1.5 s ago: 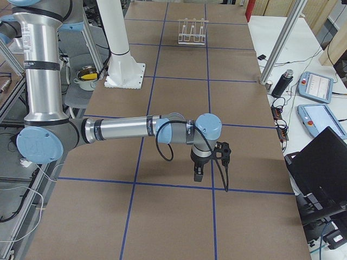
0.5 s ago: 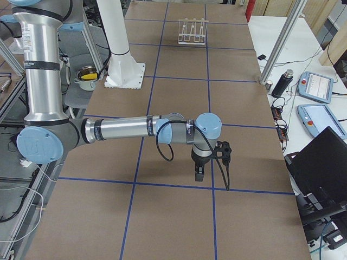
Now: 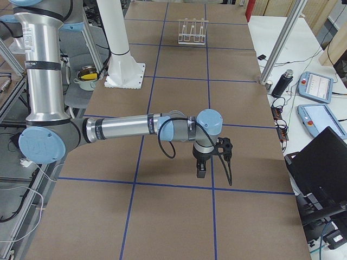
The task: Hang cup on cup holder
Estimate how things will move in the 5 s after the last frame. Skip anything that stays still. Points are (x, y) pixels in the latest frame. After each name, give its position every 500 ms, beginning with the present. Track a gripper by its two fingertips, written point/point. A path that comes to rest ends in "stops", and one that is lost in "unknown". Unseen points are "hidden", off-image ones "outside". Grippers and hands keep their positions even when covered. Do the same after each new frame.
robot's right gripper: (199, 156)/(199, 175) (204, 150)/(206, 168) (208, 141)/(211, 158) (207, 123)/(209, 138) (205, 117)/(207, 132) (197, 120)/(200, 135) (189, 123)/(191, 138) (184, 126)/(186, 140) (182, 129)/(185, 143) (182, 135)/(183, 138) (183, 129)/(183, 130)

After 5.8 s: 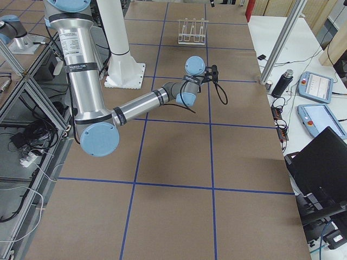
light blue cup: hidden hidden (180, 38) (175, 26) (170, 16) (168, 15) (166, 15) stops
robot's left gripper: (212, 6)/(212, 7) (213, 6)/(214, 2) (201, 9)/outside (182, 15)/(186, 0) (172, 15)/outside (171, 17)/(176, 1) (168, 19)/(173, 4) (164, 21)/(169, 6) stops
robot's right gripper: (198, 84)/(198, 85) (192, 61)/(192, 62) (180, 44)/(180, 45) (173, 29)/(173, 30) (171, 23)/(171, 23) (167, 21)/(168, 22) (166, 22)/(166, 23) stops

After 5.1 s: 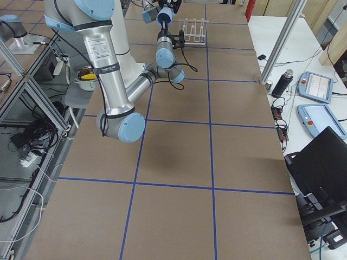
light blue cup: (165, 16) (165, 16) (164, 16) (163, 17) (172, 18) (187, 24) (199, 21) (203, 14) (202, 12) (198, 17) (204, 19)
robot's left gripper: (162, 20)/(167, 6) (162, 19)/(166, 7) (162, 19)/(166, 8) (161, 18)/(165, 8) (169, 19)/(172, 8) (184, 24)/(185, 16) (196, 21)/(197, 16) (202, 8)/(202, 8) (200, 4)/(200, 8) (198, 11)/(198, 16) (204, 12)/(205, 17)
robot's right gripper: (165, 24)/(165, 25) (164, 23)/(165, 25) (164, 19)/(165, 29) (167, 24)/(167, 40) (187, 45)/(188, 61) (219, 76)/(220, 93) (247, 112)/(249, 129) (240, 143)/(247, 158) (227, 146)/(233, 161) (219, 141)/(222, 156) (214, 140)/(217, 156)

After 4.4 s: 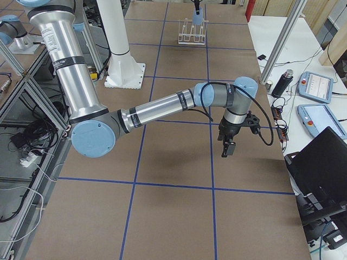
light blue cup: (197, 16) (203, 18) (205, 20) (205, 21) (205, 23) (205, 23) (204, 27) (202, 31) (201, 33) stops
robot's left gripper: (197, 10)/(197, 14) (203, 12)/(204, 17) (207, 15)/(208, 20) (206, 17)/(207, 21) (205, 16)/(206, 21) (204, 17)/(205, 21) (204, 18)/(204, 23) (204, 19)/(205, 25) (205, 16)/(205, 22) (208, 3)/(208, 10) outside
robot's right gripper: (220, 141)/(224, 156) (214, 140)/(218, 156) (213, 140)/(216, 156) (213, 140)/(216, 156) (213, 140)/(216, 156) (213, 140)/(216, 156) (212, 141)/(215, 157) (209, 141)/(212, 157) (209, 143)/(211, 159) (207, 152)/(210, 168) (204, 157)/(207, 174)

